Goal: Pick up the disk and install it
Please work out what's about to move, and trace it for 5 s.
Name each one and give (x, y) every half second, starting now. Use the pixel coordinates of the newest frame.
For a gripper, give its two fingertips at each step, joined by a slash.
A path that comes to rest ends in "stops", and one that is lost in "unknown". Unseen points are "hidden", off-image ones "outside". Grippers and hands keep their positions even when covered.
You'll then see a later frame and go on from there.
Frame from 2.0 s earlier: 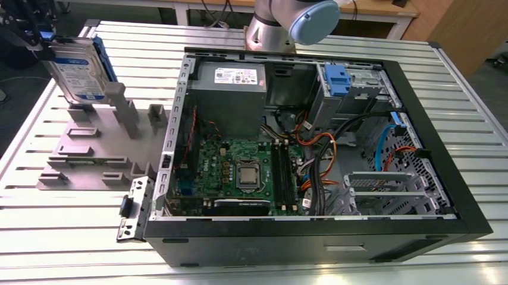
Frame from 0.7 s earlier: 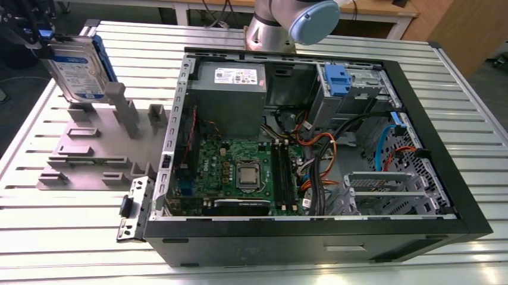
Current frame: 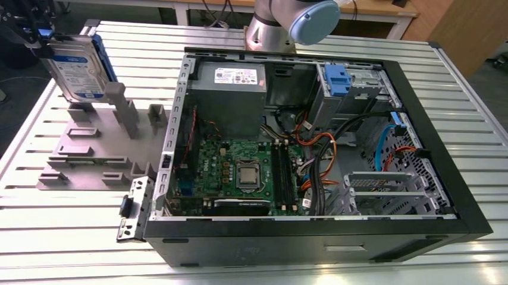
gripper: (57, 50)/(50, 60) (57, 50)/(50, 59) (56, 50)/(49, 59) (56, 49)/(49, 58) (55, 48)/(48, 57) (55, 47)/(48, 56) (54, 46)/(47, 56) (53, 45)/(46, 54) stops

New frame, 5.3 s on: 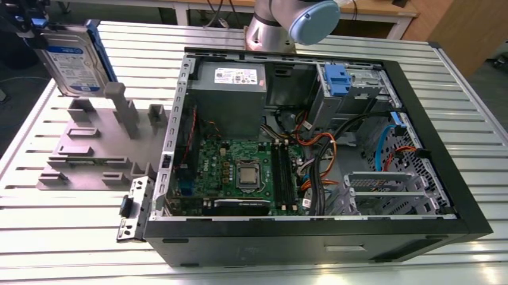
hard disk in blue caddy: (77, 61) (77, 60) (76, 58) (75, 57) (74, 55) (73, 53) (73, 52) (73, 52) (72, 51) (71, 49) (70, 46)
gripper: (51, 41)/(44, 50) (50, 40)/(43, 49) (50, 39)/(42, 48) (49, 37)/(41, 46) (47, 35)/(40, 44) (46, 32)/(38, 41) (45, 31)/(38, 40) (45, 31)/(37, 40) (45, 31)/(37, 40) (44, 30)/(37, 39) (41, 24)/(33, 33)

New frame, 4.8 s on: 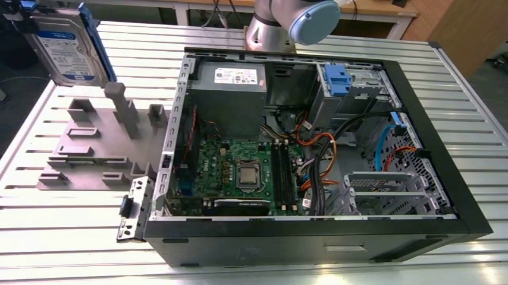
hard disk in blue caddy: (71, 48) (68, 44) (65, 39) (62, 32) (57, 24) (54, 17) (51, 12) (49, 10) (48, 12) (44, 15) (40, 19)
gripper: (42, 26)/(35, 35) (39, 21)/(31, 30) (36, 15)/(27, 24) (31, 7)/(22, 16) outside/(16, 6) outside outside outside outside outside outside

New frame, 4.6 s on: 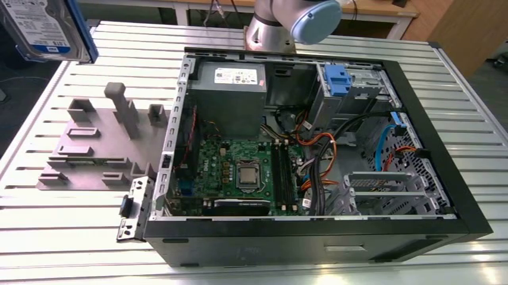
hard disk in blue caddy: (43, 16) (39, 20) (35, 18) (31, 12) stops

